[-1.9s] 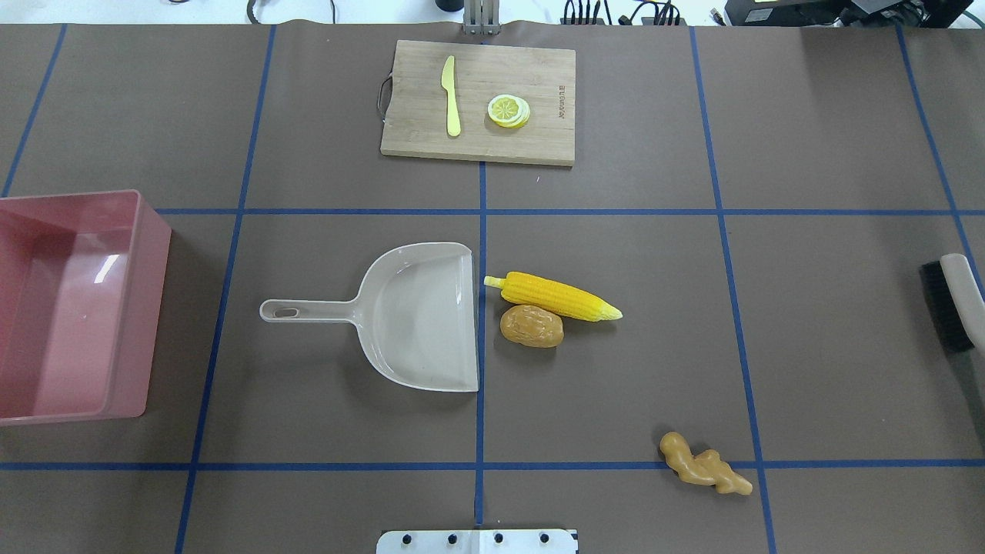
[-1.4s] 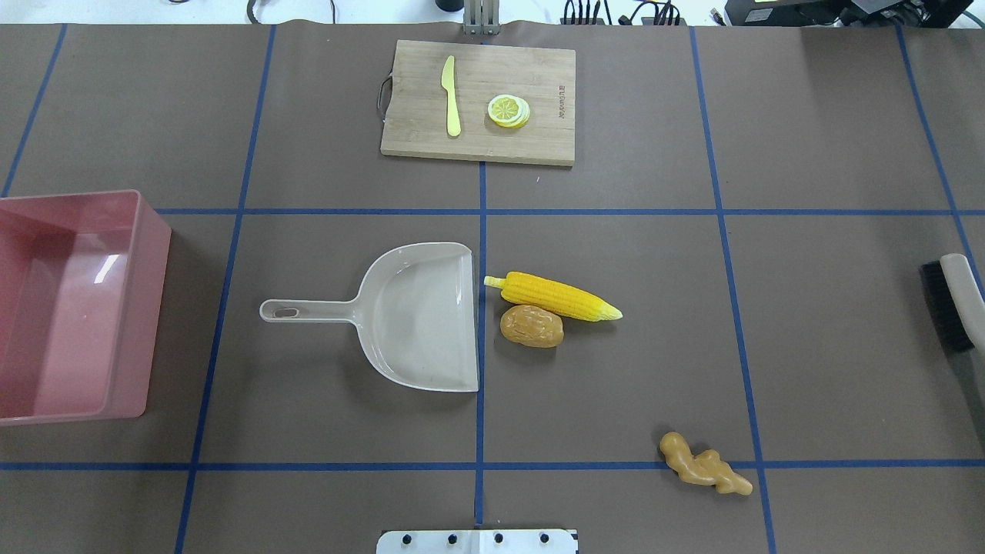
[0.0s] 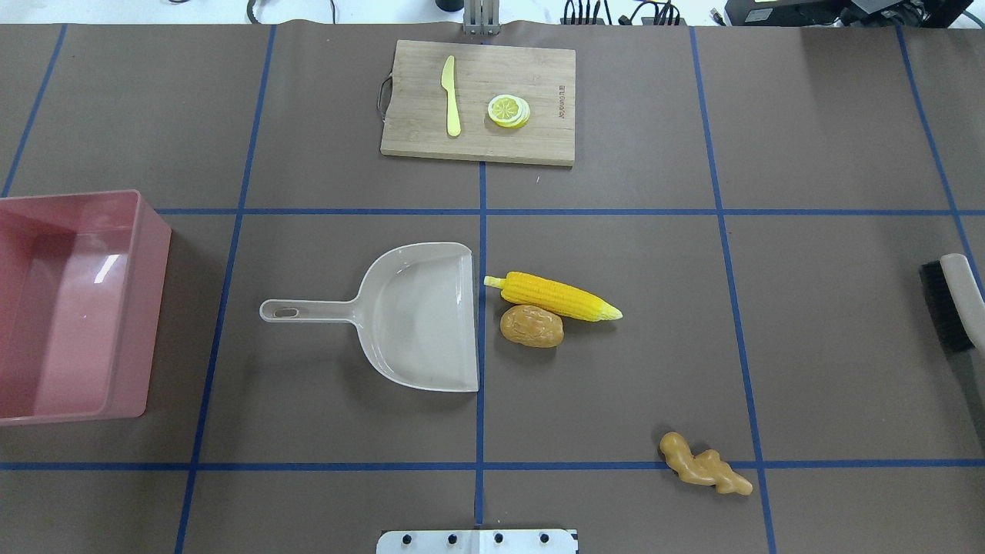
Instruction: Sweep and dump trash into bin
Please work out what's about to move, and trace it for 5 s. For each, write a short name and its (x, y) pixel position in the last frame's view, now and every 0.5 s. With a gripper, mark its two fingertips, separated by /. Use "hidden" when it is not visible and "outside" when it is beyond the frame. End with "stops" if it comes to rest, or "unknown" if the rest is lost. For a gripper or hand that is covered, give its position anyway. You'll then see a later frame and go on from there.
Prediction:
robot's left gripper: outside outside outside (66, 160)/(111, 189) (168, 151)/(204, 189) (207, 142)/(227, 193) (252, 164)/(257, 223) (287, 207)/(283, 266) (319, 232)/(312, 292) (337, 242)/(327, 300) (320, 240)/(312, 299)

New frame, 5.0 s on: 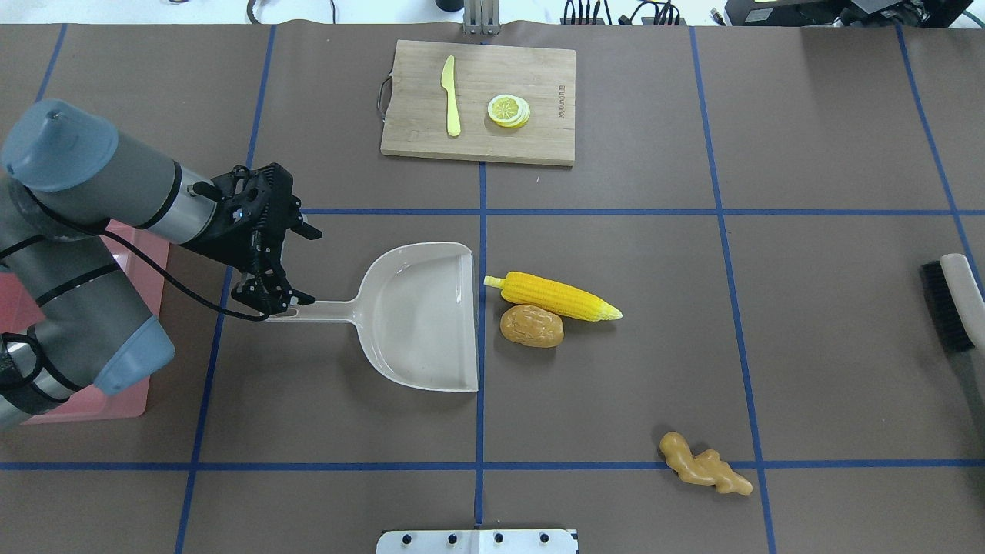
white brush with black bristles: (965, 326) (953, 330) (940, 334) (901, 352) (850, 392) (822, 447) (806, 508) (768, 509) (728, 505) (650, 468) (623, 450)
tan ginger root: (705, 465) (705, 465) (705, 465) (705, 465) (705, 465) (705, 465) (705, 465) (696, 463) (686, 460) (653, 435) (646, 425)
robot's left gripper: (322, 238)/(314, 298) (305, 255)/(298, 310) (331, 274)/(326, 327) (344, 283)/(340, 336) (348, 284)/(345, 337) stops
robot's right gripper: outside outside (966, 408)/(983, 411) (899, 426)/(917, 434) (827, 463)/(846, 474) (797, 536)/(817, 550) outside outside outside (608, 552)/outside (565, 508)/(584, 524)

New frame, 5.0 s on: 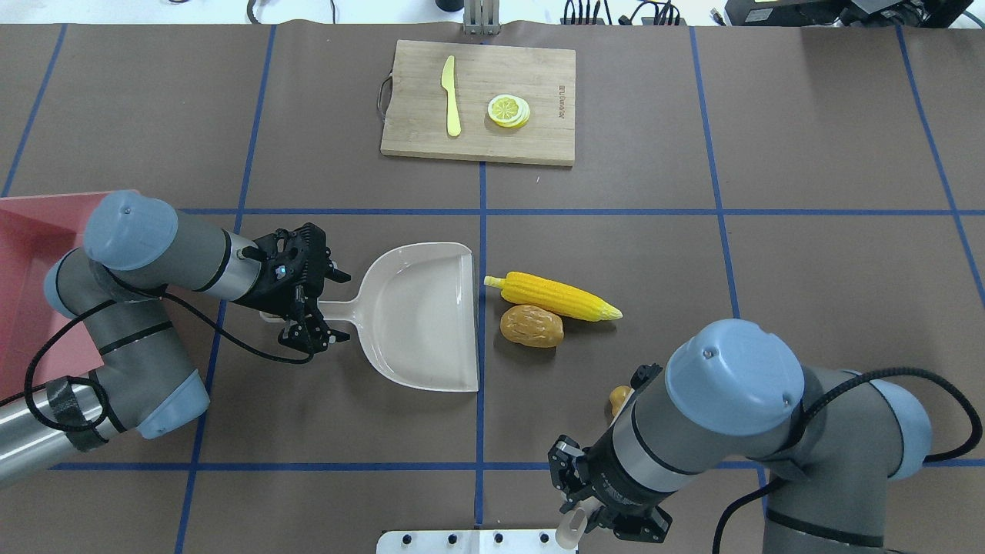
white brush with black bristles: (622, 451) (645, 444) (696, 478) (691, 490) (654, 482) (617, 463) (581, 444) (567, 421) (586, 398) (621, 402) (640, 409)
tan ginger root: (646, 425) (646, 425) (646, 425) (644, 423) (633, 415) (612, 390) (596, 369) hidden hidden hidden (579, 357)
robot's right gripper: (565, 512)/(584, 527) (587, 507)/(607, 523) (648, 547)/outside outside outside (564, 531)/(582, 544) (529, 511)/(546, 525) (503, 492)/(521, 506) (554, 465)/(573, 477) (620, 466)/(641, 475) (624, 492)/(645, 496)

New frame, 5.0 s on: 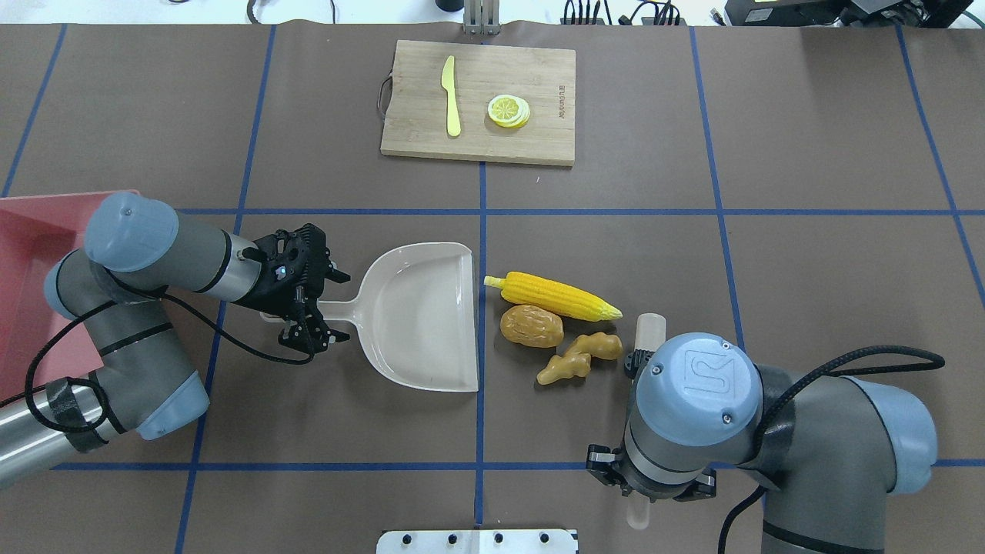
white brush with black bristles: (642, 409) (618, 402) (578, 386) (537, 371) (487, 361) (458, 340) (506, 324) (603, 316) (628, 305) (594, 295) (560, 287)
yellow corn cob: (554, 297) (553, 296) (544, 292) (539, 278) (539, 272) hidden hidden (539, 271) (534, 270) (518, 268) (502, 264)
brown potato: (531, 326) (529, 326) (515, 328) (487, 313) hidden hidden hidden (442, 297) (440, 298) (436, 301) (433, 303)
tan ginger root: (579, 357) (574, 356) (554, 353) hidden hidden hidden hidden (491, 345) stops
robot's right gripper: (624, 491)/(646, 496) (603, 482)/(624, 486) (561, 463)/(581, 468) (510, 447)/(529, 452) (455, 435)/(475, 441) (411, 420)/(431, 426) (460, 397)/(480, 404) (586, 399)/(607, 403) (621, 385)/(641, 386) (596, 372)/(616, 373) (543, 360)/(562, 361)

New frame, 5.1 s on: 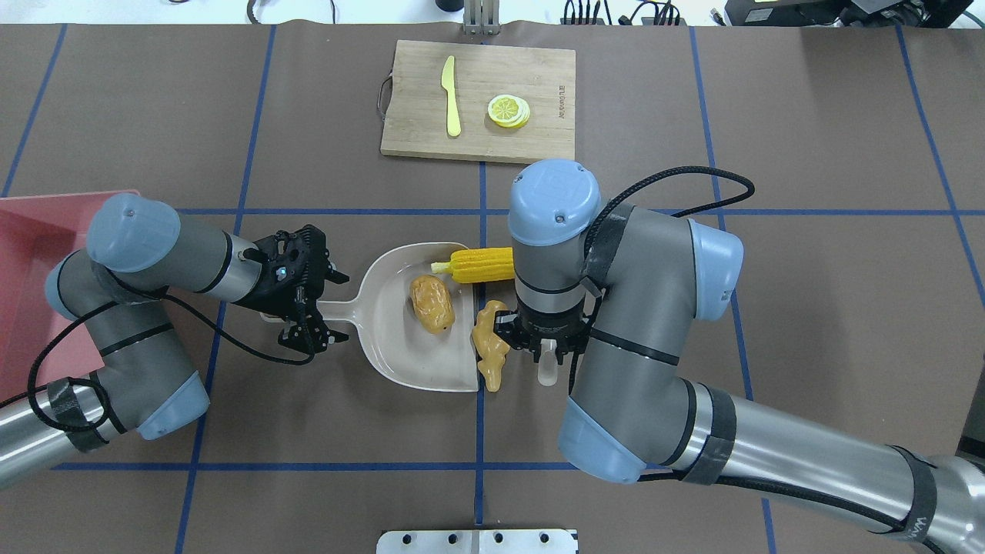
white brush with black bristles: (552, 286) (500, 288) (465, 287) (528, 279) (558, 308) (519, 328) (477, 334) (471, 326) (486, 319) (596, 299) (725, 275)
yellow corn cob: (499, 263) (471, 263) hidden (471, 263) (471, 263) (456, 265) (424, 273) (417, 279) stops
brown potato: (433, 303) (429, 305) hidden (429, 305) (429, 305) (429, 305) (416, 318) (409, 324) stops
tan ginger root: (491, 345) (491, 345) hidden (491, 345) (491, 345) (488, 345) hidden hidden (466, 360) stops
robot's right gripper: (534, 361)/(553, 362) (480, 362)/(499, 364) (441, 366)/(461, 368) (504, 346)/(524, 348) (553, 388)/(573, 389) (510, 406)/(529, 406) (463, 410)/(482, 411) (444, 412)/(464, 413) (476, 399)/(496, 400) (614, 371)/(635, 371) (740, 345)/(762, 343)

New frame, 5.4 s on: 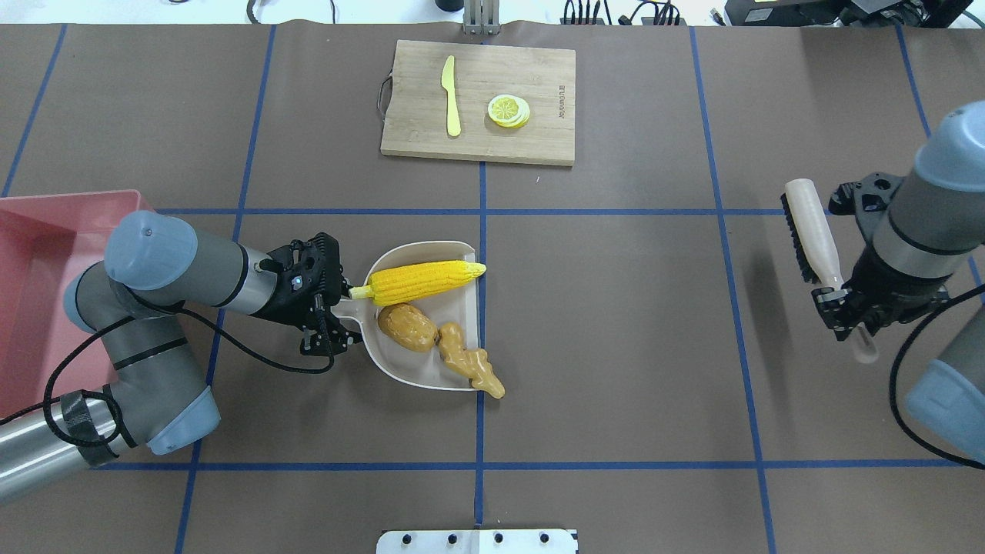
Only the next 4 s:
white brush with black bristles: (822, 257) (903, 272) (943, 296) (965, 315) stops
tan ginger root: (469, 360) (471, 360) (473, 359) (483, 345) (493, 338) stops
robot's right gripper: (834, 339)/(856, 337) (929, 353)/(950, 352) outside outside outside outside outside outside outside

